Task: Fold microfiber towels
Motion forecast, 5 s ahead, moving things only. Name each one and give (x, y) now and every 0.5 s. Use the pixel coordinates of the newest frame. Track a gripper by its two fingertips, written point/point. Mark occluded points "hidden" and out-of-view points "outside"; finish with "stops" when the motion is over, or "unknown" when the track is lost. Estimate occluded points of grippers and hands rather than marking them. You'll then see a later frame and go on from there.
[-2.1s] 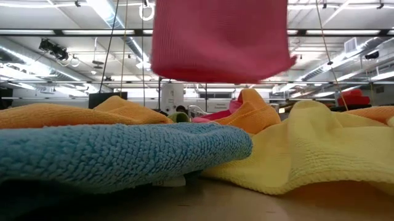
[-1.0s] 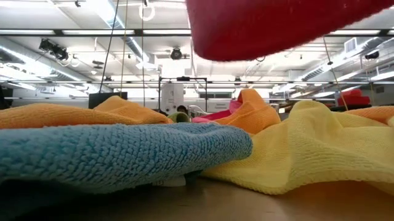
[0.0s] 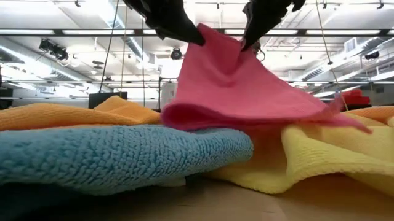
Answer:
pink microfiber towel: (243, 91) (237, 85) (243, 93) (248, 95) (250, 94) (254, 90) (258, 91) (261, 91) (262, 93) (258, 103) (254, 106)
robot's left gripper: (205, 42)/(205, 42) (194, 38)/(194, 37) (199, 67)/(199, 67) (200, 86)/(200, 86) (193, 81)/(192, 81) (196, 101)/(195, 101) (201, 99)/(200, 99) (194, 101)/(193, 100) (192, 103)/(190, 103) (189, 109)/(184, 108) (207, 63)/(203, 57)
robot's right gripper: (242, 49)/(242, 49) (259, 30)/(258, 30) (274, 57)/(274, 58) (286, 68)/(286, 68) (305, 55)/(304, 55) (323, 49)/(323, 49) (340, 57)/(339, 57) (341, 48)/(340, 48) (341, 43)/(336, 46) (365, 67)/(335, 78) (292, 32)/(276, 41)

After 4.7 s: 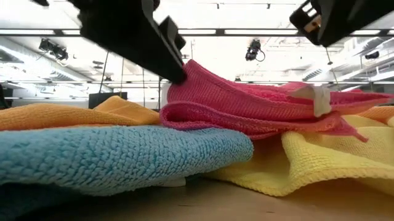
pink microfiber towel: (255, 106) (254, 107) (255, 112) (255, 113) (259, 114) (263, 115) (267, 115) stops
robot's left gripper: (191, 86)/(182, 81) (211, 92)/(207, 89) (197, 91)/(187, 86) (208, 90)/(203, 84) (197, 101)/(191, 97) (195, 103)/(190, 99) (187, 104)/(182, 101) (205, 111)/(204, 99) (203, 121)/(196, 98) (199, 103)/(195, 92) (192, 106)/(191, 105)
robot's right gripper: (348, 30)/(320, 46) (290, 51)/(274, 58) (289, 85)/(277, 89) (278, 83)/(272, 87) (292, 108)/(285, 117) (281, 102)/(276, 109) (284, 96)/(283, 96) (299, 91)/(298, 92) (296, 92)/(295, 92) (296, 92)/(295, 92) (287, 84)/(284, 86)

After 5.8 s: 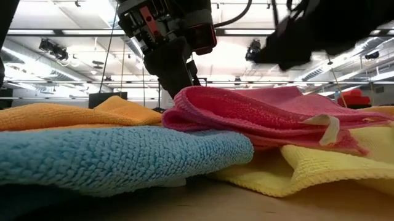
pink microfiber towel: (265, 118) (262, 124) (262, 115) (262, 115) (260, 111) (262, 111) (264, 115) (266, 119) (260, 124) stops
robot's left gripper: (195, 102)/(194, 100) (201, 100)/(200, 98) (202, 92)/(201, 90) (201, 92)/(198, 91) (195, 91)/(192, 89) (197, 91)/(191, 86) (204, 88)/(189, 70) (219, 75)/(208, 58) (215, 89)/(207, 78) (197, 87)/(186, 75) (190, 95)/(184, 84)
robot's right gripper: (260, 61)/(250, 67) (248, 139)/(243, 133) (262, 61)/(257, 63) (270, 68)/(257, 77) (297, 76)/(275, 91) (317, 115)/(289, 119) (327, 115)/(295, 121) (343, 130)/(305, 137) (358, 141)/(313, 146) (352, 141)/(309, 146) (345, 141)/(305, 144)

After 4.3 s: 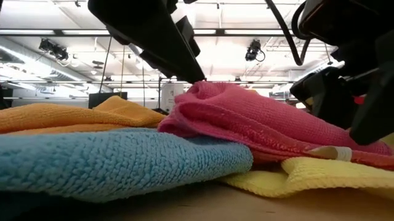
pink microfiber towel: (259, 123) (259, 123) (259, 124) (257, 123) (256, 121) (255, 120) (255, 123) (255, 125) (258, 130) (260, 134) (259, 130)
robot's left gripper: (202, 82)/(192, 68) (176, 99)/(166, 88) (202, 104)/(200, 86) (213, 92)/(212, 77) (180, 41)/(175, 32) (220, 81)/(219, 79) (171, 99)/(166, 97) (229, 73)/(228, 71) (207, 114)/(206, 113) (154, 111)/(152, 109) (226, 77)/(225, 74)
robot's right gripper: (353, 142)/(310, 146) (351, 141)/(308, 145) (343, 141)/(304, 144) (343, 140)/(304, 144) (343, 140)/(304, 144) (338, 138)/(301, 143) (335, 138)/(299, 142) (335, 137)/(299, 141) (330, 137)/(296, 141) (330, 137)/(296, 141) (333, 101)/(297, 115)

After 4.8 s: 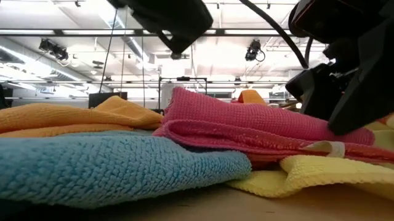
pink microfiber towel: (259, 130) (260, 130) (260, 130) (266, 127) (268, 126) (269, 126) (271, 126) (273, 128) (275, 128) (279, 114) (300, 72)
robot's left gripper: (213, 45)/(211, 41) (226, 102)/(227, 97) (224, 147)/(218, 114) (245, 120)/(235, 81) (249, 123)/(240, 89) (252, 118)/(240, 82) (253, 120)/(241, 85) (249, 122)/(238, 87) (233, 118)/(218, 80) (214, 74)/(197, 39) (198, 87)/(180, 61)
robot's right gripper: (332, 130)/(297, 137) (325, 65)/(293, 84) (325, 88)/(293, 101) (324, 88)/(293, 101) (292, 42)/(264, 63) (282, 95)/(253, 109) (304, 70)/(259, 105) (318, 127)/(268, 144) (318, 124)/(285, 135) (302, 130)/(299, 130) (325, 57)/(323, 59)

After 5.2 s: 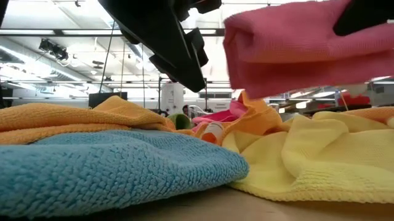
pink microfiber towel: (314, 48) (270, 42) (258, 72) (244, 83) (228, 82) (224, 87) (232, 94) (234, 92) (228, 75) (229, 53) (247, 49)
robot's left gripper: (201, 89)/(185, 66) (231, 87)/(227, 77) (249, 74)/(253, 76) (241, 99)/(244, 103) (238, 90)/(240, 94) (231, 87)/(232, 88) (212, 82)/(214, 83) (196, 66)/(198, 66) (195, 64)/(200, 63) (209, 40)/(214, 36) (214, 32)/(216, 22)
robot's right gripper: (330, 37)/(328, 39) (275, 38)/(275, 39) (260, 73)/(260, 73) (242, 80)/(242, 81) (231, 80)/(231, 80) (224, 83)/(224, 84) (238, 88)/(238, 89) (240, 96)/(240, 96) (232, 64)/(232, 64) (233, 48)/(233, 48) (251, 45)/(250, 46)

